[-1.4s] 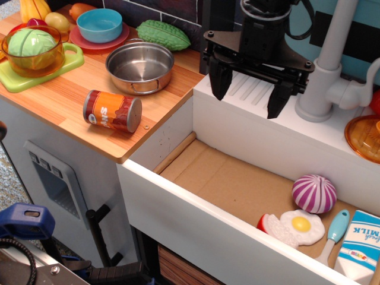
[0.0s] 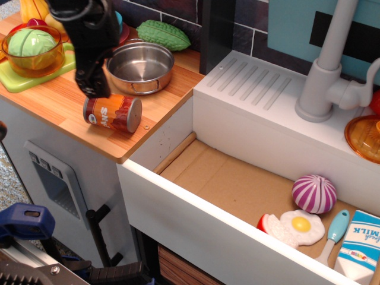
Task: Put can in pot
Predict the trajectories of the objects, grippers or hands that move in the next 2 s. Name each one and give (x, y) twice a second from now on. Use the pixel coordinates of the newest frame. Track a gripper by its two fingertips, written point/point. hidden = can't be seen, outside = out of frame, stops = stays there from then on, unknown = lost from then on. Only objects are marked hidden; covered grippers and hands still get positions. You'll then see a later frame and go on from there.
orange beans can: (112, 111) (112, 111) (112, 110) (110, 110) (104, 103)
black robot gripper: (100, 97)/(104, 67) (112, 114)/(117, 80) (109, 126)/(114, 91) (113, 130)/(111, 99) (107, 123)/(106, 93)

